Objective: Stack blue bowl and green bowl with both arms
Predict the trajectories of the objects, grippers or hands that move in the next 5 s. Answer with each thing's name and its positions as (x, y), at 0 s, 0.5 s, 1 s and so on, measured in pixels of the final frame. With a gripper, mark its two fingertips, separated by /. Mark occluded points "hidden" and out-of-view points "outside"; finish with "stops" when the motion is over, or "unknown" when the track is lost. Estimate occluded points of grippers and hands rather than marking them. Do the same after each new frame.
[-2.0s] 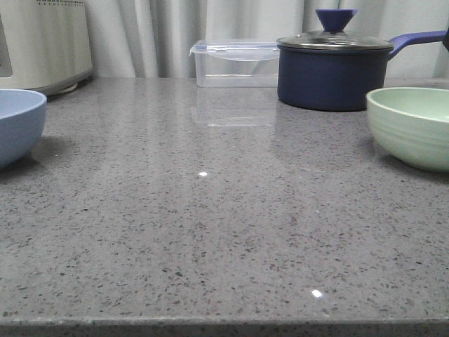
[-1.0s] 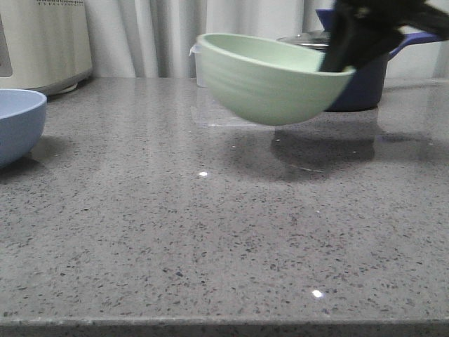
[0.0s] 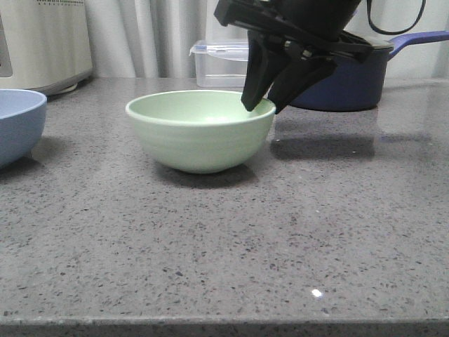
blue bowl: (20, 127) (20, 127) (20, 127) (20, 127) (20, 127) (20, 127) (20, 127) (20, 127) (20, 127) (27, 88) (110, 54)
robot's left gripper: outside outside outside outside outside outside outside outside outside outside (21, 16)/(24, 16)
robot's right gripper: (244, 99)/(267, 104) (269, 49)/(294, 57) (311, 115)/(311, 115) (298, 136)/(298, 136) (274, 144)/(274, 144) stops

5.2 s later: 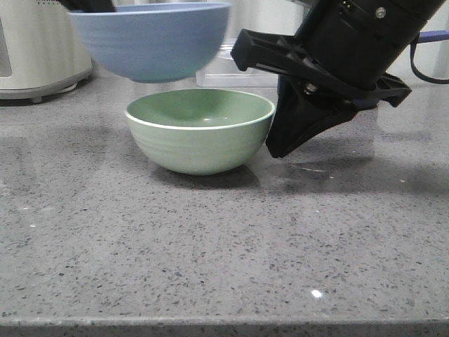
blue bowl: (150, 42) (180, 81) (198, 105) stops
robot's left gripper: (77, 27)/(79, 26) (111, 46)/(113, 46) (106, 47)/(128, 44) (98, 38)/(122, 35) outside outside outside outside outside outside outside
robot's right gripper: (272, 143)/(272, 143) (272, 143)/(272, 143) (272, 143)/(272, 143) (275, 145)/(275, 145) (313, 119)/(313, 119) (359, 70)/(359, 70) outside outside outside stops

